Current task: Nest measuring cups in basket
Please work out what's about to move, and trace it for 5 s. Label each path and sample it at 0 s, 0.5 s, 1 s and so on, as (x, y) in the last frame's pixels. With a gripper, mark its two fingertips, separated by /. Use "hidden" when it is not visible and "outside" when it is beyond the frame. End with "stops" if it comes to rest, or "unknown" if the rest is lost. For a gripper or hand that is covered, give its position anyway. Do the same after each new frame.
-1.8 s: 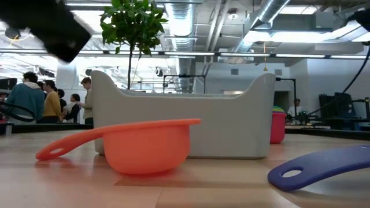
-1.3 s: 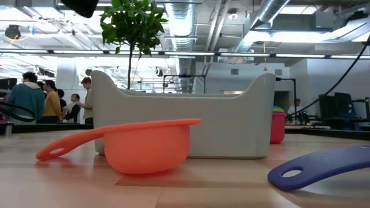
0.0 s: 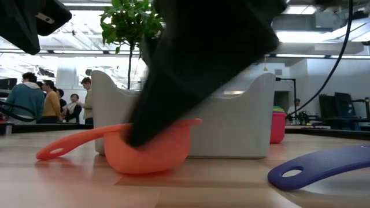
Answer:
orange measuring cup: (133, 146) (133, 113) (132, 80) (191, 18) (238, 13) (265, 35) (262, 80) hidden hidden hidden hidden
stack of colourful measuring cups: (269, 125) (269, 125) (269, 125) (269, 125) (269, 125) (269, 125) (269, 125) (268, 125) (264, 124) (260, 124) (259, 124)
robot's left gripper: (35, 53)/(35, 53) (35, 52)/(35, 52) (35, 52)/(35, 52) (35, 52)/(35, 52) (39, 52)/(39, 52) (44, 54)/(44, 54) (61, 57)/(61, 57) (67, 59)/(67, 59) stops
robot's right gripper: (136, 142)/(131, 140) (146, 149)/(143, 146) (137, 135)/(137, 135) outside (231, 10)/(231, 10) (264, 33)/(264, 33) (253, 84)/(254, 84) (244, 104)/(244, 104) (239, 104)/(241, 104) (241, 105)/(243, 105) (301, 21)/(300, 28)

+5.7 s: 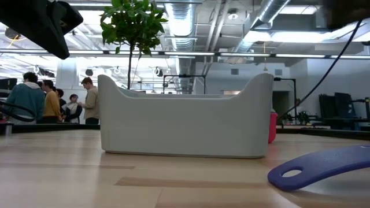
purple measuring cup: (353, 166) (353, 166) (353, 166) (351, 166) (349, 166) (337, 145) (313, 41) (277, 35) (243, 43) (246, 72) (249, 85)
robot's left gripper: (67, 58)/(67, 58) (67, 57)/(67, 57) (68, 57)/(68, 57) (68, 57)/(68, 57) (68, 57)/(68, 57) (68, 57)/(68, 57) (70, 57)/(70, 57) (66, 65)/(66, 65) (53, 69)/(53, 69) stops
robot's right gripper: outside outside outside outside outside outside outside (286, 38)/(286, 38) (254, 46)/(254, 46) (258, 72)/(258, 72) (264, 87)/(264, 87)

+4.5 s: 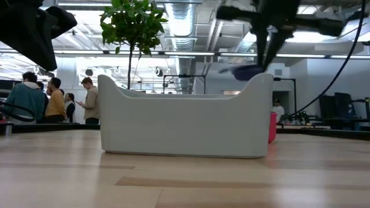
purple measuring cup: (246, 72) (249, 85) (249, 92) hidden hidden hidden hidden hidden hidden hidden hidden
robot's left gripper: (54, 70)/(54, 70) (54, 71)/(54, 71) (55, 71)/(55, 71) (54, 71)/(54, 71) (54, 71)/(54, 71) (61, 70)/(61, 70) (64, 69)/(64, 69) (103, 51)/(103, 51) (137, 60)/(137, 60) (186, 78)/(186, 78) (202, 105)/(202, 105)
robot's right gripper: (258, 72)/(258, 72) (264, 87)/(264, 87) (262, 92)/(262, 92) (260, 94)/(266, 95) (262, 96)/(268, 96) (280, 85)/(284, 83) (275, 73)/(278, 71) (290, 58)/(292, 57) (302, 70)/(305, 69) (288, 85)/(291, 84) (269, 102)/(271, 102)

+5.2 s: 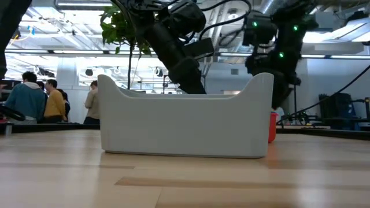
white plastic basket: (186, 121) (183, 120) (174, 119) (172, 119) (164, 120) (157, 121) (156, 120) (151, 121) (146, 121) (142, 120) (142, 120)
robot's left gripper: (209, 105)/(209, 105) (219, 113)/(219, 113) (224, 104)/(224, 104) (223, 104)/(223, 104) (183, 124)/(183, 124) (165, 128)/(165, 128) (189, 119)/(189, 119) (190, 125)/(190, 125) (189, 115)/(189, 115) (216, 120)/(216, 120) (233, 115)/(233, 115)
robot's right gripper: (268, 113)/(270, 113) (270, 122)/(273, 122) (264, 121)/(267, 121) (263, 121)/(265, 120) (265, 121)/(267, 121) (268, 122)/(270, 122) (273, 123)/(275, 123) (279, 125)/(281, 124) (280, 125)/(282, 124) (274, 124)/(276, 124) (257, 119)/(258, 120)

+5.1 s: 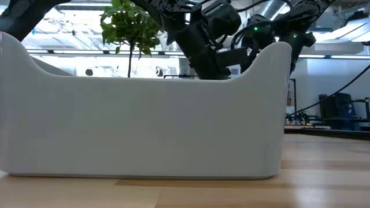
robot's left gripper: (236, 112)/(236, 112) (217, 121)/(217, 121) (230, 118)/(230, 118) (232, 118)/(232, 118) (182, 102)/(182, 102) (147, 74)/(147, 74) (102, 61)/(102, 61) (94, 74)/(94, 74) (91, 77)/(91, 77) (96, 78)/(96, 78) (99, 78)/(99, 78)
robot's right gripper: (253, 117)/(254, 118) (264, 121)/(265, 122) (260, 114)/(261, 116) (266, 109)/(266, 112) (323, 102)/(323, 106) outside (357, 61)/(360, 70) (303, 96)/(307, 103) (287, 79)/(303, 103) (255, 94)/(271, 124) (243, 96)/(254, 125)

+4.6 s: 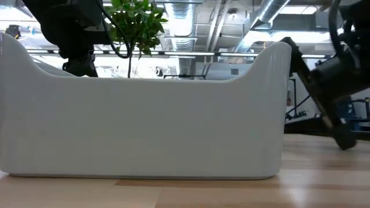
orange measuring cup: hidden hidden hidden hidden hidden hidden (219, 32) hidden hidden hidden (168, 13)
stack of colourful measuring cups: hidden hidden hidden hidden hidden hidden (220, 53) (199, 36) (185, 23) (182, 25) (174, 42)
robot's right gripper: (252, 96)/(267, 127) (242, 97)/(253, 126) (240, 108)/(249, 127) (241, 114)/(245, 122) (241, 110)/(244, 117) (235, 95)/(238, 102) (227, 62)/(228, 69) (194, 13)/(194, 21) (183, 8)/(184, 17) (165, 9)/(167, 20) (147, 14)/(149, 25)

